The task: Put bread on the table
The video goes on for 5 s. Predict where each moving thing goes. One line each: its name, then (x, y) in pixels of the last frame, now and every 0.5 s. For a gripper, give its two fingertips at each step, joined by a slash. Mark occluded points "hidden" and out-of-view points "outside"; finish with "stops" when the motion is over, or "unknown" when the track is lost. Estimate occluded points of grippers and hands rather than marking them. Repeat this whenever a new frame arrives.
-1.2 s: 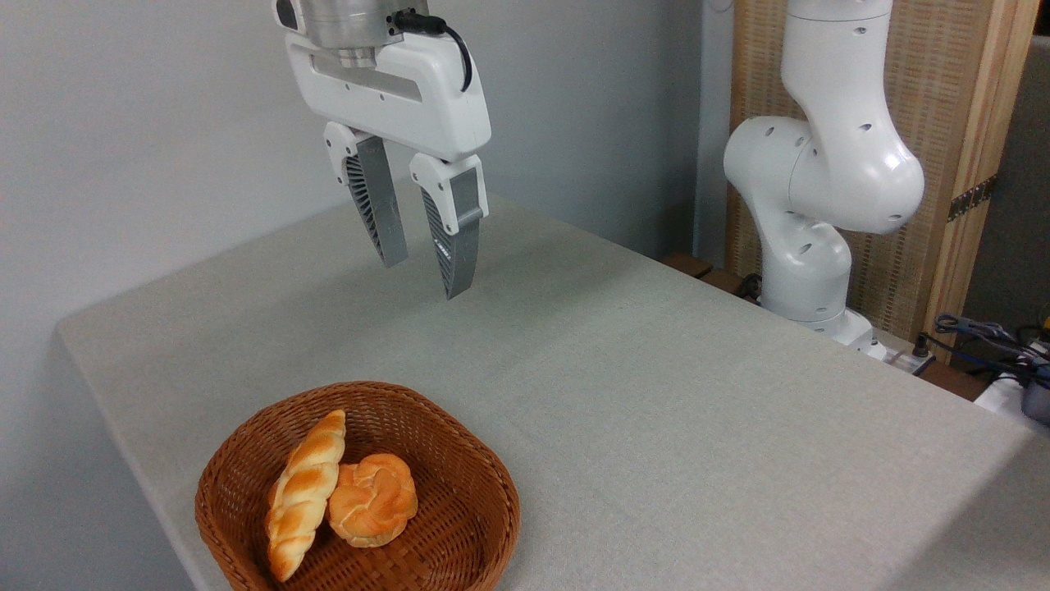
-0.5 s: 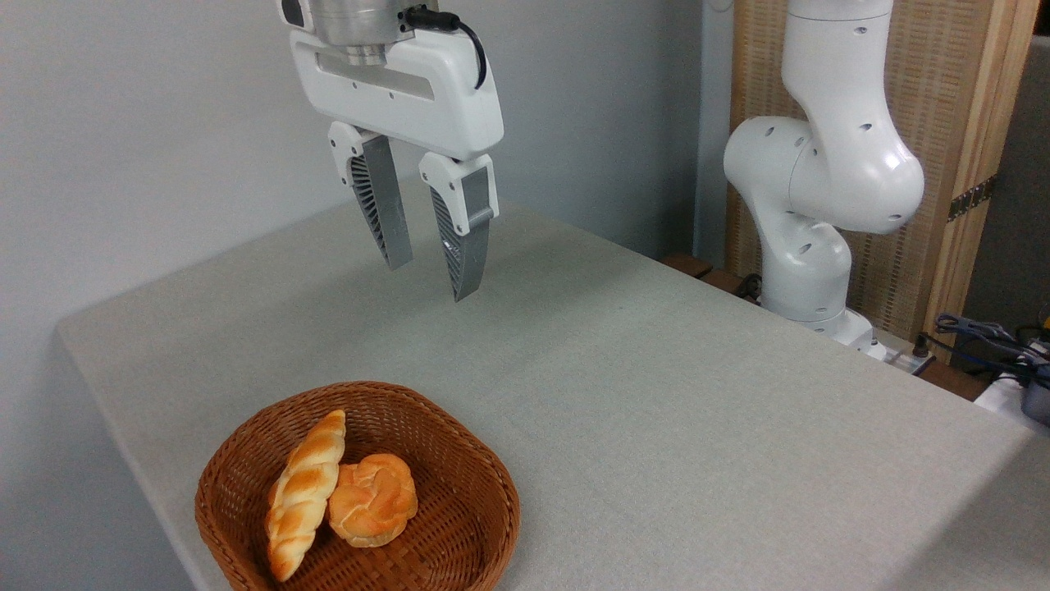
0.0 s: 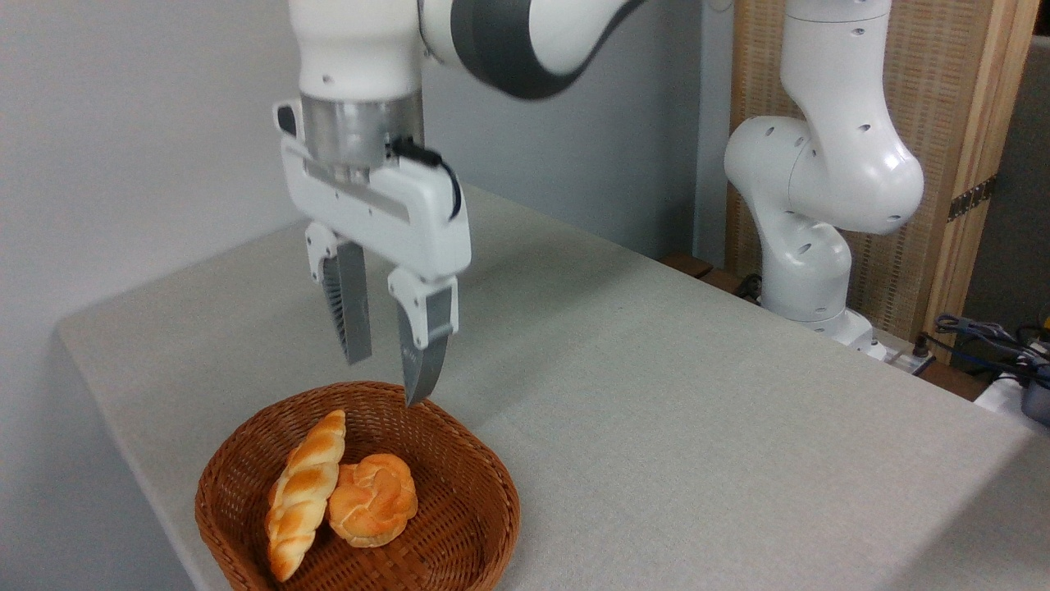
round bread roll: (372, 499) (372, 499) (371, 501) (377, 472) (383, 443) (395, 416) (431, 395) (468, 374) (482, 376) stops
long braided bread: (304, 492) (304, 492) (304, 492) (312, 496) (321, 500) stops
robot gripper: (358, 360)/(417, 401) (366, 425)/(407, 476) (364, 471)/(399, 522) (372, 448)/(402, 490) (381, 424)/(406, 458) (394, 402)/(416, 428) (430, 383)/(450, 406) (465, 365)/(485, 385) (456, 334)/(486, 374) (402, 269)/(444, 308) (372, 254)/(425, 293)

